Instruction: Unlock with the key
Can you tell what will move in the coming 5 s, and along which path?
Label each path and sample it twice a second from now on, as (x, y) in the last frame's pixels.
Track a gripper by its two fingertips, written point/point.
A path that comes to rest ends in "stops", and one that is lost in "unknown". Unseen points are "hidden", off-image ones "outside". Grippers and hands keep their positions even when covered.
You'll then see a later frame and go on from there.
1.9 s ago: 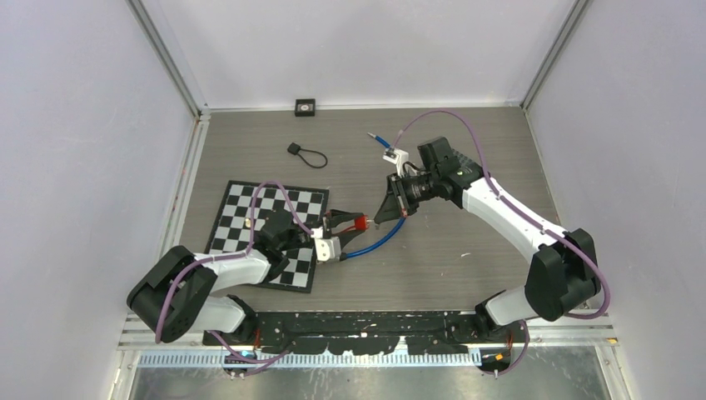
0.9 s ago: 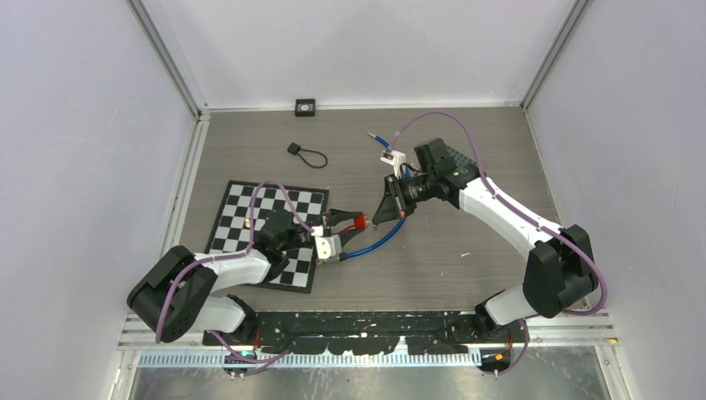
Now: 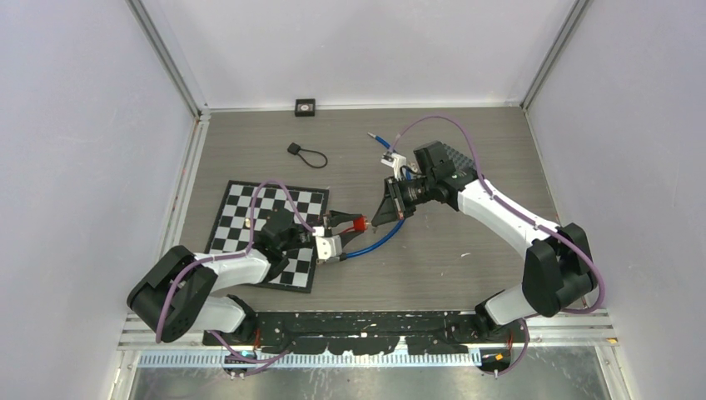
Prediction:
small silver key: (373, 227) (373, 227) (372, 221) (374, 220) (376, 219) (373, 216) (375, 221) (375, 222) (375, 221) (385, 217) (401, 206)
robot's right gripper: (374, 222)/(375, 222) (374, 222)/(374, 222) (374, 217)/(375, 217) (377, 216)/(377, 216) (378, 215)/(378, 215) (374, 212)/(374, 212) (376, 218)/(376, 218) (377, 221)/(377, 221) (374, 217)/(374, 217) (387, 214)/(387, 214) (404, 202)/(404, 202)

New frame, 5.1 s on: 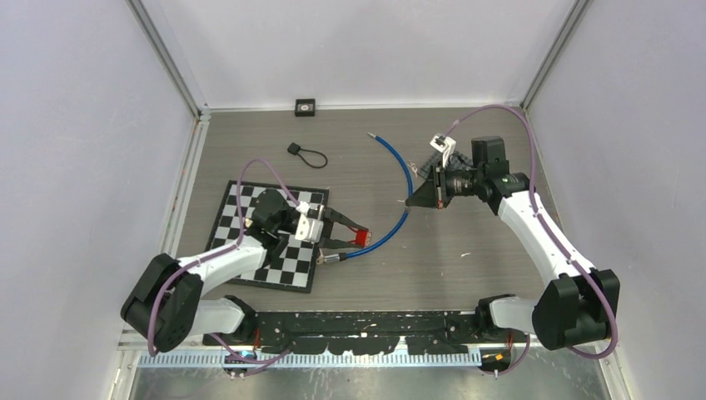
red cable padlock: (354, 236) (351, 257) (347, 259) (346, 235) (347, 219) (347, 210) stops
small silver key: (405, 203) (405, 206) (403, 207) (387, 217) (378, 212) (374, 210) stops
robot's left gripper: (367, 231)/(364, 244) (364, 253)/(357, 266) (360, 257)/(352, 270) (360, 226)/(356, 240) (359, 208)/(358, 222) (359, 200)/(359, 213) stops
robot's right gripper: (407, 202)/(407, 202) (408, 203)/(408, 203) (407, 205)/(407, 205) (390, 214)/(390, 214) (379, 208)/(379, 208) (376, 208)/(376, 208) stops

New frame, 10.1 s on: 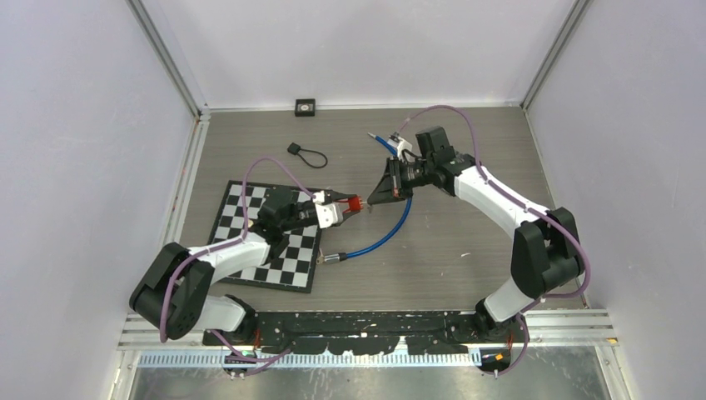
red cable padlock: (349, 207) (348, 208) (347, 213) (347, 216) (350, 215) (352, 215) (355, 217) (356, 219) stops
small silver key: (367, 204) (365, 206) (366, 208) (364, 205) (372, 199) (384, 191) (402, 193) (419, 197) (419, 195) (418, 193) (413, 187)
robot's left gripper: (357, 197)/(360, 209) (356, 198)/(359, 210) (358, 204)/(359, 216) (360, 207)/(362, 219) (360, 195)/(364, 206) (368, 200)/(372, 211) (372, 196)/(376, 207) (378, 206)/(380, 217) (377, 217)/(378, 227) (376, 194)/(381, 224) (396, 184)/(403, 203)
robot's right gripper: (369, 202)/(369, 202) (367, 204)/(367, 204) (367, 207)/(367, 207) (361, 202)/(361, 202) (379, 198)/(379, 198) (387, 189)/(387, 189) (390, 176)/(390, 176) (421, 194)/(421, 194) (421, 197)/(422, 196) (421, 194)/(421, 194) (414, 183)/(414, 183)

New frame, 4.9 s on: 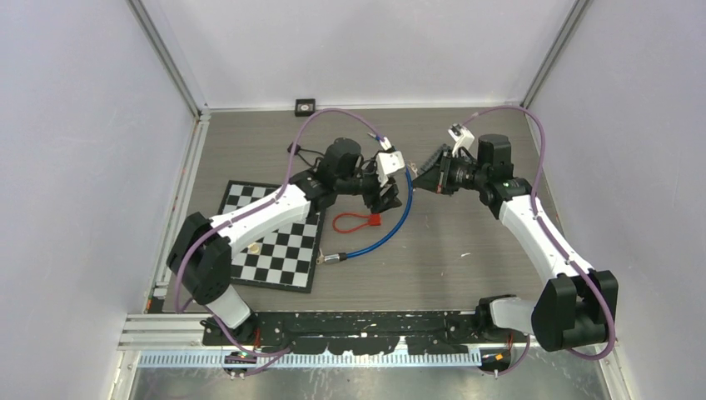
small silver key: (414, 187) (410, 187) (406, 193) (405, 193) (405, 193) (405, 206) (404, 212) (402, 215) (400, 217) stops
robot's left gripper: (394, 183)/(401, 203) (403, 201)/(407, 213) (405, 206)/(407, 211) (407, 203)/(409, 207) (407, 200)/(407, 200) (402, 210)/(402, 210) (399, 213)/(399, 213) (396, 214)/(396, 215) (394, 216)/(394, 217) stops
robot's right gripper: (414, 183)/(414, 183) (410, 182)/(410, 182) (406, 188)/(406, 188) (406, 188)/(406, 188) (406, 188)/(406, 188) (406, 202)/(407, 201) (406, 209)/(406, 209) (406, 214)/(407, 212) (405, 213)/(409, 208) (399, 213)/(402, 209) (398, 215)/(399, 214)

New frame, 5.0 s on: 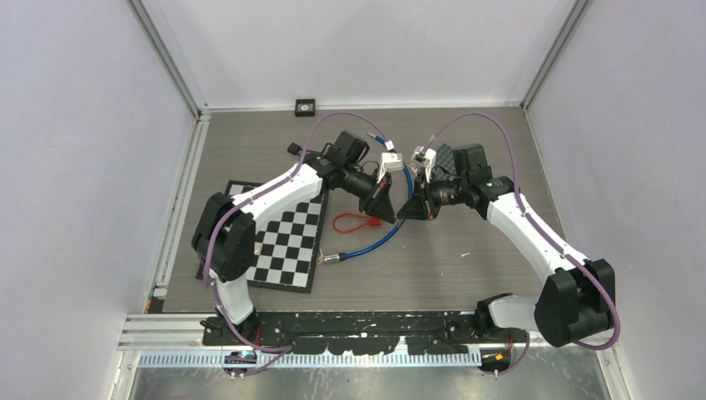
red cable padlock: (356, 223) (356, 223) (356, 223) (356, 223) (356, 223) (356, 223) (356, 221) (354, 218) (345, 213) (346, 217) (348, 228)
small silver key: (397, 219) (399, 220) (402, 222) (411, 222) (430, 210) (429, 210) (431, 209) (431, 206) (417, 198) (386, 204) (377, 220)
robot's left gripper: (396, 220)/(396, 221) (395, 220)/(395, 221) (395, 215)/(395, 225) (368, 190)/(371, 217) (370, 203)/(369, 229) (376, 206)/(377, 228) (374, 211)/(375, 229) (371, 215)/(372, 224) (362, 198)/(364, 210) (357, 210)/(358, 222) (358, 219)/(359, 231)
robot's right gripper: (398, 215)/(399, 214) (399, 216)/(399, 215) (402, 217)/(402, 217) (413, 216)/(413, 216) (432, 204)/(433, 204) (432, 204)/(433, 204) (435, 202)/(435, 202) (435, 202)/(436, 202) (419, 195)/(419, 195) (385, 201)/(386, 201) (377, 215)/(377, 215)

